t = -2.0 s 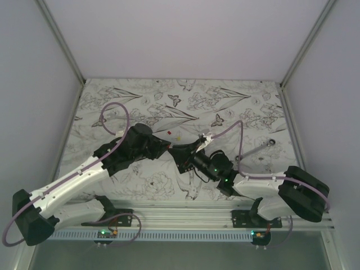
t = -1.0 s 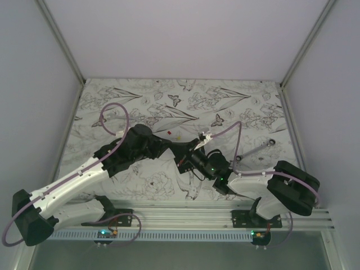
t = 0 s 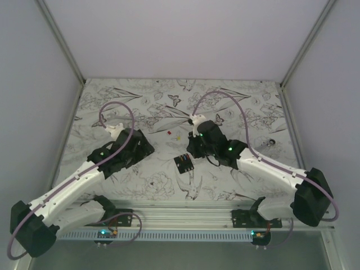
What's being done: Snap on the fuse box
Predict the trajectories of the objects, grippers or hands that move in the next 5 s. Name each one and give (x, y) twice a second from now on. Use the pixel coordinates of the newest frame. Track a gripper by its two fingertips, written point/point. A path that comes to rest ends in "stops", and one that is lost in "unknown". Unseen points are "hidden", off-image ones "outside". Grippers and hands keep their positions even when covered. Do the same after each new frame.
robot's left gripper: (136, 158)/(152, 148) (127, 159)/(147, 154) (123, 160)/(144, 155) stops
robot's right gripper: (188, 149)/(188, 149) (188, 160)/(188, 160) (189, 162)/(190, 162) (190, 161)/(190, 161) (189, 161)/(189, 161) (189, 162)/(189, 162) (189, 162)/(189, 162) (190, 162)/(190, 162) stops

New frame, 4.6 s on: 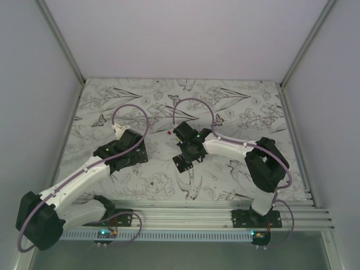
robot's left gripper: (122, 161)/(143, 157) (122, 161)/(143, 157) (122, 161)/(143, 157) (122, 161)/(143, 157) (122, 161)/(143, 157) (122, 161)/(143, 157) (122, 162)/(142, 157) (122, 162)/(143, 157) (123, 162)/(144, 157) (137, 153)/(156, 149) (161, 137)/(172, 137)
robot's right gripper: (189, 161)/(190, 161) (188, 161)/(191, 159) (191, 163)/(194, 161) (191, 162)/(192, 162) (190, 161)/(190, 161) (190, 161)/(190, 161) (189, 160)/(189, 160) (189, 161)/(189, 161) (188, 162)/(192, 160) (194, 156)/(208, 151) (203, 155)/(221, 150)

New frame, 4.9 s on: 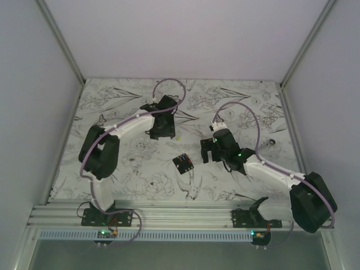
red blade fuse: hidden (169, 133) (169, 133) (170, 134) (170, 135) hidden (169, 142) stops
robot's left gripper: (159, 139)/(171, 138) (166, 129)/(175, 132) (167, 131)/(175, 134) (170, 133)/(174, 135) (171, 134)/(174, 135) (168, 139)/(170, 141) (165, 138)/(172, 142) (167, 138)/(173, 142) (169, 139)/(174, 141) stops
robot's right gripper: (203, 155)/(221, 150) (201, 154)/(218, 149) (200, 154)/(218, 149) (200, 155)/(217, 150) (200, 156)/(217, 151) (198, 155)/(215, 150) stops

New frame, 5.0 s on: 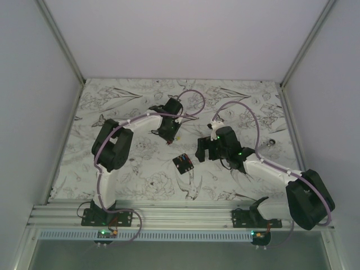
red blade fuse: (169, 143) (171, 140) (175, 139) (177, 141) (178, 141) (178, 141) (179, 147) (181, 153) hidden hidden hidden
robot's left gripper: (169, 141)/(172, 142) (169, 135)/(172, 135) (172, 137)/(175, 136) (173, 139)/(177, 138) (174, 139)/(177, 137) (166, 135)/(177, 134) (172, 142)/(178, 148) (178, 152)/(180, 156) (180, 156)/(181, 158) (181, 157)/(181, 158) (171, 151)/(171, 152)
robot's right gripper: (196, 154)/(212, 149) (189, 151)/(203, 146) (178, 146)/(188, 141) (176, 143)/(181, 141) (177, 142)/(177, 142) (179, 143)/(179, 143) (181, 150)/(181, 150) (182, 157)/(182, 157) (182, 159)/(182, 159) (182, 159)/(183, 158) (190, 150)/(192, 149)

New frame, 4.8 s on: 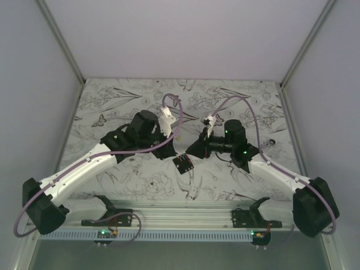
robot's left gripper: (175, 153)/(175, 153) (167, 153)/(168, 153) (168, 156)/(168, 156) (171, 160)/(172, 160) (179, 163)/(180, 163) (180, 164)/(181, 164) (180, 165)/(181, 165) (180, 165)/(181, 165) stops
robot's right gripper: (186, 151)/(188, 149) (195, 154)/(196, 153) (188, 161)/(188, 161) (189, 161)/(191, 161) (205, 150)/(222, 147) (217, 149)/(237, 149) stops

